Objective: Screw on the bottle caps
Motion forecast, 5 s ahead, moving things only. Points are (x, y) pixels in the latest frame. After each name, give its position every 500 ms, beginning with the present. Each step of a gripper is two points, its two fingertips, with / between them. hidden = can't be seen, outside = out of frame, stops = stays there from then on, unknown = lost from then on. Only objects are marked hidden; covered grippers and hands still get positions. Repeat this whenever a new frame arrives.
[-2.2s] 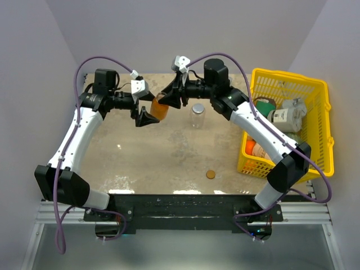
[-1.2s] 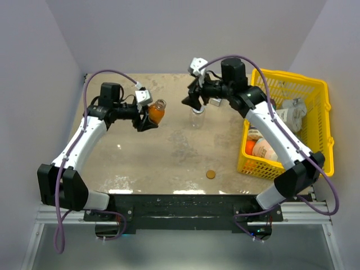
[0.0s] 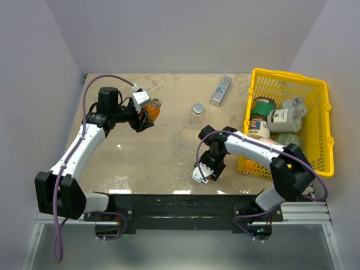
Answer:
orange juice bottle: (152, 111) (152, 111) (152, 111) (152, 112) (154, 119) (158, 118) (159, 119) (159, 118) (158, 118) (157, 115) (154, 110)
gold bottle cap: hidden hidden hidden hidden hidden (172, 112) (168, 113) (168, 114) (168, 115) (166, 112) (163, 107)
robot's left gripper: (147, 113)/(154, 123) (147, 113)/(153, 123) (146, 113)/(152, 123) (146, 113)/(152, 124) (149, 115)/(151, 128) (155, 116)/(155, 130) (156, 115)/(156, 129) (155, 114)/(156, 128) (154, 113)/(154, 127) (152, 111)/(152, 125) (147, 106)/(150, 121)
robot's right gripper: (213, 173)/(204, 166) (215, 177)/(205, 171) (213, 177)/(205, 172) (211, 175)/(205, 170) (187, 127)/(184, 118) (173, 116)/(171, 106) (169, 118)/(166, 108) (170, 119)/(166, 109) (169, 120)/(165, 111) (166, 120)/(163, 110) (162, 115)/(161, 105)

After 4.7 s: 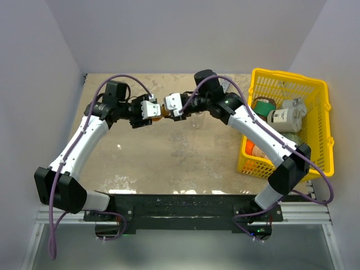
orange juice bottle: (156, 113) (152, 108) (149, 106) hidden hidden (156, 113) (162, 116) stops
gold bottle cap: (165, 111) (162, 104) hidden hidden hidden (165, 108) (170, 112) stops
robot's left gripper: (150, 108)/(152, 122) (144, 105)/(147, 119) (139, 101)/(144, 115) (136, 100)/(143, 113) (136, 102)/(143, 115) (148, 108)/(154, 122) (159, 115)/(161, 129) (160, 114)/(161, 128) (160, 115)/(160, 129) (160, 114)/(160, 128) (158, 111)/(160, 125)
robot's right gripper: (164, 117)/(162, 107) (159, 112)/(160, 103) (154, 104)/(158, 99) (154, 102)/(158, 99) (154, 101)/(158, 99) (171, 79)/(180, 77) (190, 107)/(190, 85) (183, 127)/(173, 109) (179, 125)/(168, 108) (177, 127)/(167, 112) (177, 122)/(168, 109)

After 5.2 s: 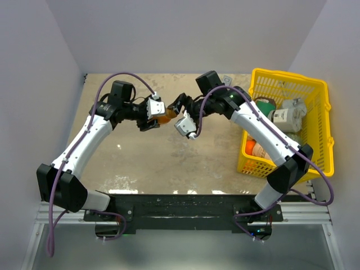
orange juice bottle: (164, 116) (166, 116) (165, 116) (163, 115) (163, 115) (164, 115) (159, 106) (153, 100) (151, 106) (167, 114) (178, 128)
gold bottle cap: (172, 113) (175, 114) (174, 113) (173, 113) (173, 113) (173, 113) (169, 102) (163, 98) (162, 106) (177, 114) (188, 126)
robot's left gripper: (158, 111)/(160, 125) (159, 112)/(161, 126) (157, 109)/(159, 123) (157, 110)/(158, 125) (157, 111)/(158, 125) (158, 111)/(159, 125) (152, 100)/(155, 114) (140, 96)/(146, 107) (137, 96)/(140, 105) (159, 108)/(162, 123) (173, 123)/(172, 138)
robot's right gripper: (179, 121)/(169, 108) (180, 120)/(173, 108) (182, 122)/(175, 111) (178, 122)/(170, 108) (175, 119)/(168, 108) (173, 118)/(169, 110) (166, 108)/(164, 98) (159, 104)/(161, 99) (158, 100)/(161, 99) (192, 91)/(196, 74) (196, 127)/(190, 112)

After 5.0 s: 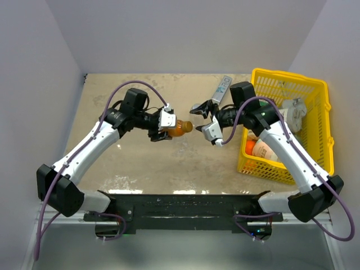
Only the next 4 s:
orange juice bottle: (178, 128) (178, 128) (178, 126) (178, 124) (178, 126) (184, 131) (187, 134) stops
robot's left gripper: (173, 123)/(172, 138) (173, 122)/(172, 137) (174, 123)/(173, 138) (172, 117)/(173, 132) (164, 114)/(169, 135) (151, 123)/(158, 143) (149, 121)/(158, 141) (149, 121)/(157, 140) (145, 117)/(156, 136)
robot's right gripper: (196, 128)/(190, 112) (190, 131)/(183, 120) (188, 131)/(183, 124) (187, 126)/(181, 118) (187, 130)/(182, 121) (187, 132)/(185, 124) (187, 133)/(186, 125) (187, 137)/(185, 122) (180, 114)/(183, 94)

